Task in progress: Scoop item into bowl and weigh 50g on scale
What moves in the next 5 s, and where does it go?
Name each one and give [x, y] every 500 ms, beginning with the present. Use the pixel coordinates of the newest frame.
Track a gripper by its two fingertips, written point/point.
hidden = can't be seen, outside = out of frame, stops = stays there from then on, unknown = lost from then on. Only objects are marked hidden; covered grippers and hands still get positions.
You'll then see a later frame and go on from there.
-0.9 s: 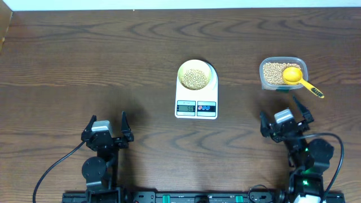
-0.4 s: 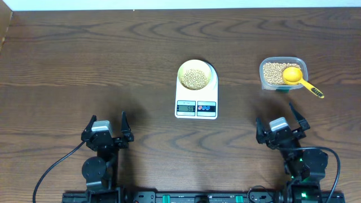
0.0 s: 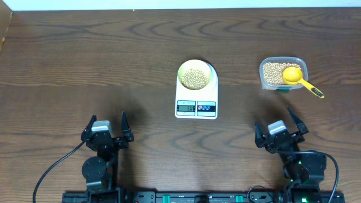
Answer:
robot's right gripper: [257, 122]/[286, 109] [265, 116]/[297, 110] [268, 114]/[301, 112] [267, 114]/[299, 111] [266, 114]/[298, 112] [266, 114]/[298, 112] [269, 114]/[301, 112] [272, 113]/[304, 113] stops

